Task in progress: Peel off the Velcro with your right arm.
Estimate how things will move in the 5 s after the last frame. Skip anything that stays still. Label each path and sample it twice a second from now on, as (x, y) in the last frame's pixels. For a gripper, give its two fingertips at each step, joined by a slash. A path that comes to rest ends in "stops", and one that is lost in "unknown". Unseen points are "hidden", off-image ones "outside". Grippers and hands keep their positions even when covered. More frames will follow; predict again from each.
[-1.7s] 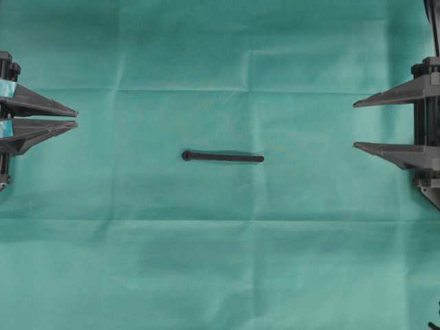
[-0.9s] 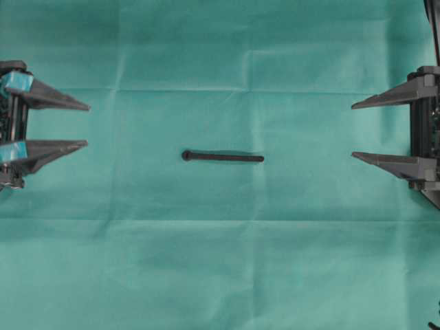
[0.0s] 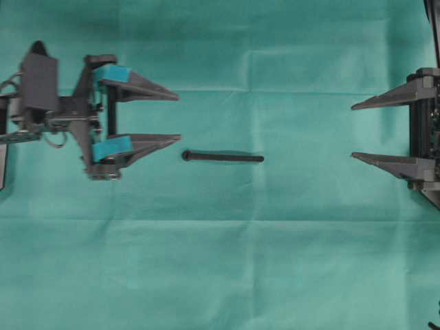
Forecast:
black Velcro strip: (223, 157) (223, 157) (223, 157) (223, 157) (223, 157) (223, 157) (223, 156) (224, 152) (226, 147) (215, 141) (200, 135)
robot's left gripper: (185, 97)/(186, 144) (214, 98)/(216, 143) (213, 119)/(214, 160) (220, 131)/(221, 169) (227, 139)/(229, 175) (230, 145)/(232, 178) (229, 146)/(231, 177) (230, 159)/(231, 163) (234, 152)/(234, 157) (219, 144)/(219, 149) (198, 142)/(198, 148)
robot's right gripper: (362, 155)/(359, 111) (361, 156)/(359, 112) (361, 156)/(359, 113) (361, 156)/(359, 113) (361, 158)/(359, 115) (362, 158)/(360, 115) (362, 158)/(359, 115) (362, 158)/(359, 115) (362, 157)/(360, 113) (358, 152)/(356, 105) (335, 154)/(333, 107)

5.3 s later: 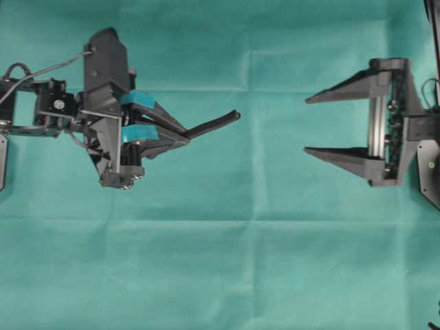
black Velcro strip: (193, 133) (185, 130) (181, 130) stops
robot's left gripper: (194, 137)/(194, 142) (186, 134)/(186, 138) (181, 134)/(182, 138) (180, 133)/(181, 137) (180, 131)/(181, 135) stops
robot's right gripper: (312, 148)/(312, 102) (278, 136)/(279, 91) (250, 129)/(252, 85) (235, 130)/(237, 86) (227, 133)/(227, 90) (227, 138)/(226, 96) (227, 131)/(226, 103) (226, 124)/(226, 109) (228, 125)/(228, 111) (232, 127)/(232, 113) (232, 126)/(232, 113)

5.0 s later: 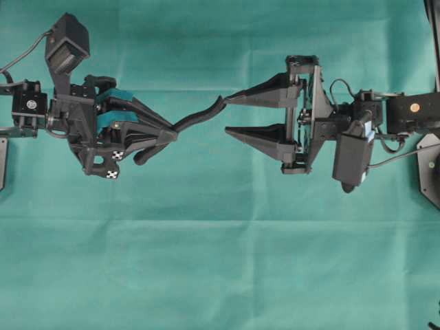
robot's right gripper: (232, 126)/(232, 113) (231, 127)/(231, 110) (231, 134)/(230, 104) (232, 133)/(231, 103) (232, 133)/(231, 103) (229, 134)/(228, 105) (226, 132)/(225, 106) (225, 120)/(225, 117) (225, 119)/(225, 119) (225, 122)/(225, 122) (215, 137)/(215, 137)

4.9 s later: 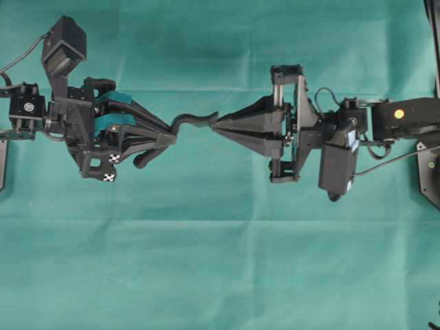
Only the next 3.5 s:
black Velcro strip: (175, 133) (179, 130) (181, 133) (177, 138) (175, 146) (174, 152) (173, 157) (171, 160)
robot's right gripper: (218, 132)/(218, 132) (204, 141)/(204, 141) (193, 152)/(193, 152) (180, 163)/(180, 163) (176, 176)/(176, 176) (177, 199)/(177, 199) (181, 216)/(181, 216) (185, 226)/(185, 226)

